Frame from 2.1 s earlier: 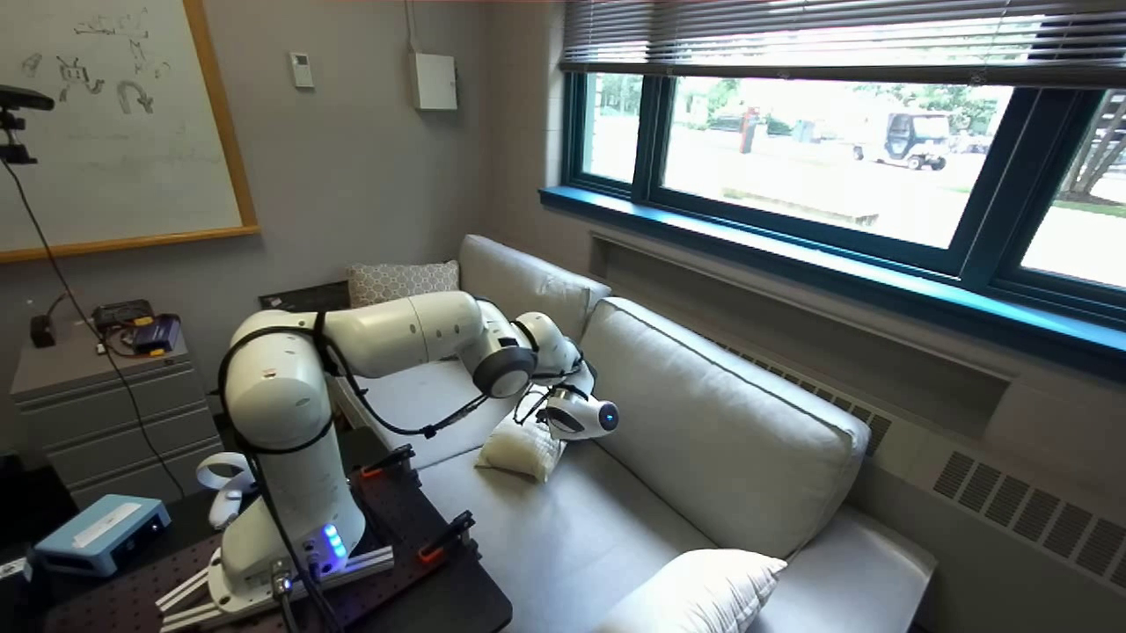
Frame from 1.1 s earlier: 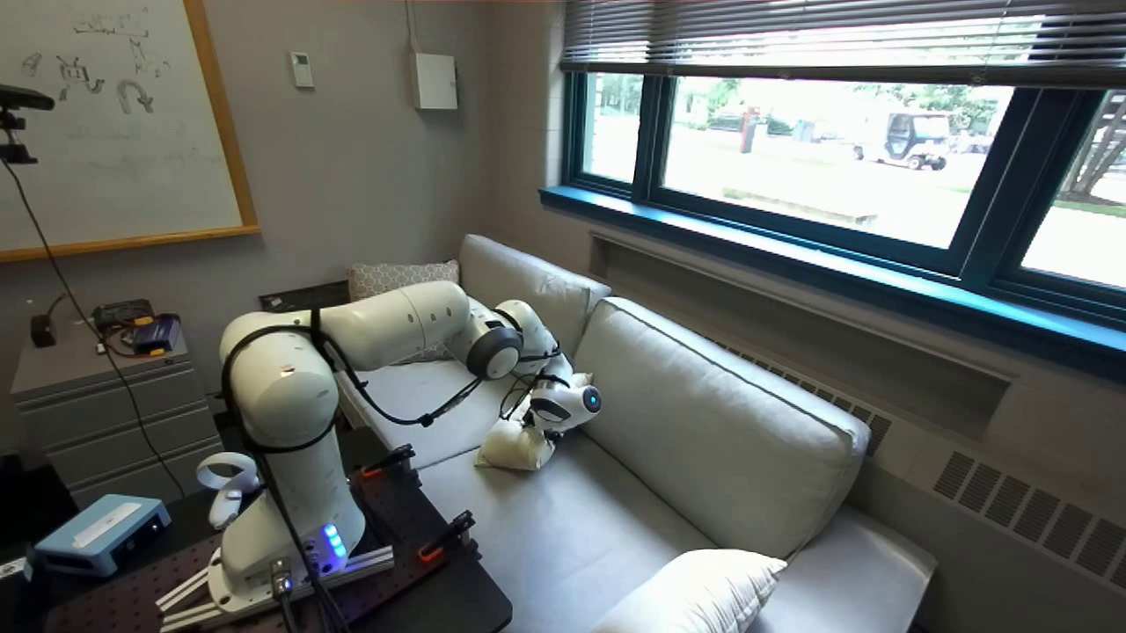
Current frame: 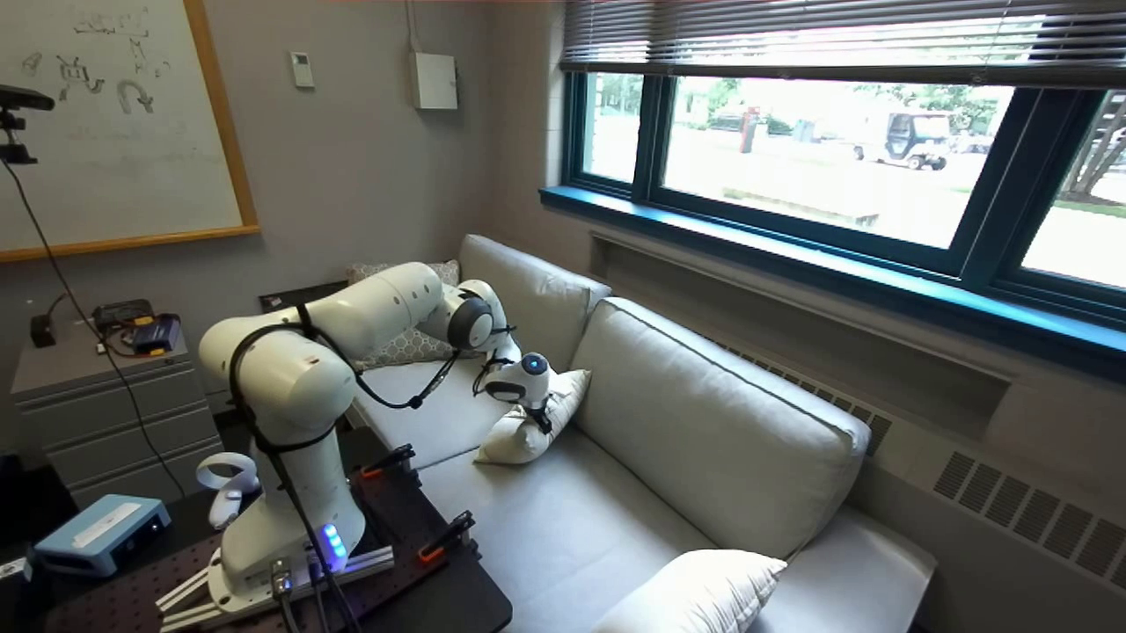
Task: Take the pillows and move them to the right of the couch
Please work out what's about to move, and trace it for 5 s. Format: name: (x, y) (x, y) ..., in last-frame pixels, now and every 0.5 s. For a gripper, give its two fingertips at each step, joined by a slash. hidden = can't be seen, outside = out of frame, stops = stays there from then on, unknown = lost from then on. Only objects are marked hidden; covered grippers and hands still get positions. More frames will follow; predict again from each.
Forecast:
cream white pillow: (533, 420) (542, 426) (552, 432) (560, 440) (567, 451) (574, 462) (586, 487) (601, 524) (608, 535) (607, 523) (609, 499)
gripper: (533, 420)/(534, 421) (522, 408)/(523, 409) (546, 410)/(547, 411) (566, 426)/(567, 427) (568, 439)/(568, 441) (566, 453)/(566, 454) (579, 471)/(579, 473) (588, 508)/(587, 509) (597, 523)/(596, 524) (587, 485)/(587, 487) (591, 453)/(591, 454)

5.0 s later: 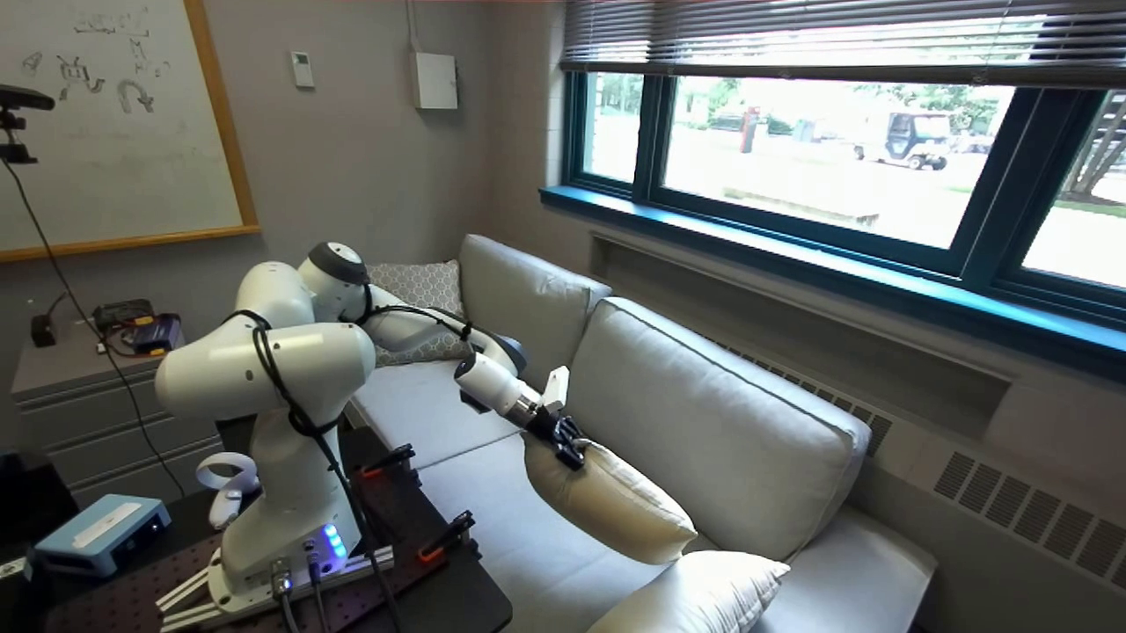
cream white pillow: (609, 499) (615, 485) (621, 496) (635, 506) (656, 513) (660, 528) (663, 541) (662, 547) (662, 547) (663, 547) (650, 536)
gripper: (591, 453)/(591, 454) (596, 439)/(597, 439) (595, 459)/(596, 460) (626, 471)/(627, 471) (639, 478)/(640, 478) (634, 496)/(634, 496) (646, 525)/(647, 525) (650, 539)/(652, 540) (643, 535)/(657, 544) (641, 526)/(667, 545) (661, 509)/(685, 530)

